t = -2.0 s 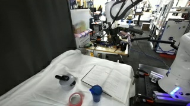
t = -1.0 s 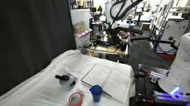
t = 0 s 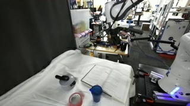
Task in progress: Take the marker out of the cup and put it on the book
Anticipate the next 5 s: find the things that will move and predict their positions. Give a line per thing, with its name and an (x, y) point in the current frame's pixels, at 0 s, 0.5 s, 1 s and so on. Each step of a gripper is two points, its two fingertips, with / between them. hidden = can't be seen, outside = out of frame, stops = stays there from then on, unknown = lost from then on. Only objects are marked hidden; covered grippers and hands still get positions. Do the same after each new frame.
gripper: (114, 45)/(118, 48) (114, 45)/(118, 48) (114, 45)/(118, 48) (114, 45)/(118, 48) (114, 45)/(118, 48) (114, 45)/(118, 48) (114, 45)/(118, 48) (114, 45)/(118, 48) (111, 45)/(115, 48) (110, 45)/(114, 49) (110, 45)/(114, 49)

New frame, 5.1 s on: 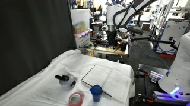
gripper: (110, 45)/(114, 49) (109, 45)/(113, 49) (109, 45)/(114, 49) (107, 45)/(112, 49) (107, 45)/(112, 49) (106, 45)/(112, 49) (106, 45)/(112, 49) (106, 45)/(112, 49) (106, 46)/(112, 51) (100, 51)/(105, 55) (97, 52)/(102, 56)

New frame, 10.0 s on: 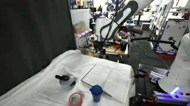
gripper: (96, 53)/(102, 57) (96, 53)/(102, 57) (94, 53)/(100, 58) (93, 53)/(98, 58) (92, 54)/(97, 59) (92, 54)/(98, 59) (95, 54)/(101, 58) (92, 53)/(97, 58) (90, 54)/(96, 58) (91, 54)/(97, 59) (95, 55)/(102, 58)

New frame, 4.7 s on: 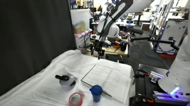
gripper: (92, 55)/(99, 59) (98, 55)/(105, 57) (98, 53)/(105, 56) (98, 53)/(105, 56) (98, 53)/(105, 56) (97, 53)/(103, 56) stops

